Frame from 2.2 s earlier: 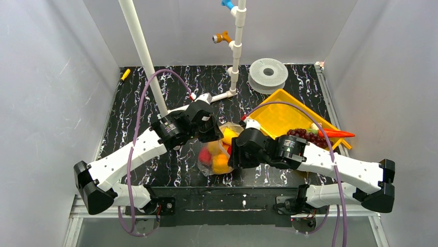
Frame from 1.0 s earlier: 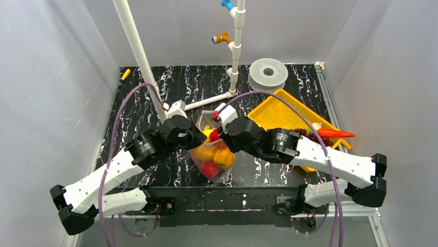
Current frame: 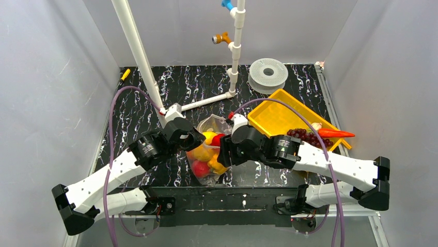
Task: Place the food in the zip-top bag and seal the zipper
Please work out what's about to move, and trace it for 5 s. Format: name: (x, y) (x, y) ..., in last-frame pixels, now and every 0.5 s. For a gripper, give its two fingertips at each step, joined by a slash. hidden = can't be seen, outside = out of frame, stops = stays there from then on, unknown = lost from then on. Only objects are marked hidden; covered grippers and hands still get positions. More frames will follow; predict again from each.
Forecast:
clear zip-top bag of toy food: (209, 150) (209, 150) (208, 149) (207, 145) (209, 147) (211, 152) (213, 155) (213, 157) (213, 159) stops
robot's left gripper: (204, 136)/(204, 136) (204, 136)/(204, 136) (203, 137)/(203, 137) (190, 137)/(199, 136) (191, 135)/(204, 152) (222, 135)/(224, 161) (229, 139)/(227, 164) (222, 141)/(223, 152) (220, 146)/(220, 146) (215, 144)/(215, 144) (216, 145)/(216, 145)
robot's right gripper: (217, 160)/(229, 155) (219, 153)/(226, 151) (223, 149)/(223, 149) (224, 136)/(225, 136) (221, 143)/(221, 143) (223, 149)/(223, 148) (225, 149)/(225, 148) (225, 149)/(225, 148) (224, 154)/(228, 139) (221, 158)/(232, 144) (218, 151)/(221, 145)

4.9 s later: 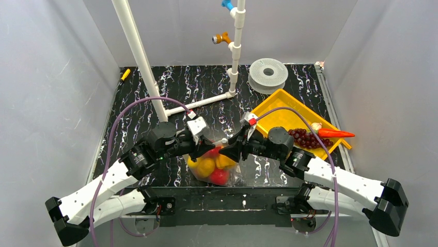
clear zip-top bag of toy food: (212, 162) (213, 162) (220, 164) (218, 165) (218, 165) (217, 165) (217, 164) (216, 162) (218, 156) (221, 152) (227, 150)
robot's left gripper: (216, 145)/(216, 145) (214, 136)/(221, 148) (223, 133)/(230, 147) (229, 141)/(231, 147) (231, 144)/(232, 144) (230, 142)/(230, 143) (229, 140)/(229, 141) (223, 140)/(223, 140) (214, 143)/(214, 143) (210, 147)/(211, 147) (209, 149)/(210, 149)
robot's right gripper: (219, 151)/(223, 143) (222, 147)/(222, 147) (223, 147)/(223, 147) (225, 151)/(225, 151) (225, 151)/(225, 151) (224, 151)/(224, 145) (222, 146)/(222, 146) (224, 141)/(224, 141) (231, 130)/(231, 130) (239, 127)/(239, 127) (245, 125)/(245, 125)

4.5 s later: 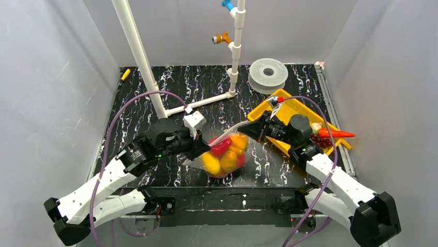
clear zip-top bag of toy food: (222, 152) (227, 150) (232, 149) (233, 150) (236, 149) (230, 151) (221, 143) (219, 143) stops
robot's left gripper: (210, 147)/(211, 147) (209, 149)/(210, 149) (206, 153)/(206, 153) (203, 154)/(203, 155) (200, 155)/(203, 159) (189, 140)/(202, 155) (177, 136)/(192, 150) (168, 135)/(186, 149) (165, 134)/(183, 147) (161, 135)/(180, 147) (161, 133)/(179, 145)
robot's right gripper: (239, 127)/(239, 127) (246, 125)/(246, 125) (251, 122)/(251, 122) (252, 123)/(252, 123) (251, 125)/(251, 125) (240, 127)/(240, 127) (222, 116)/(222, 116) (219, 118)/(223, 118) (211, 122)/(212, 122) (207, 123)/(215, 122) (224, 111)/(243, 105)

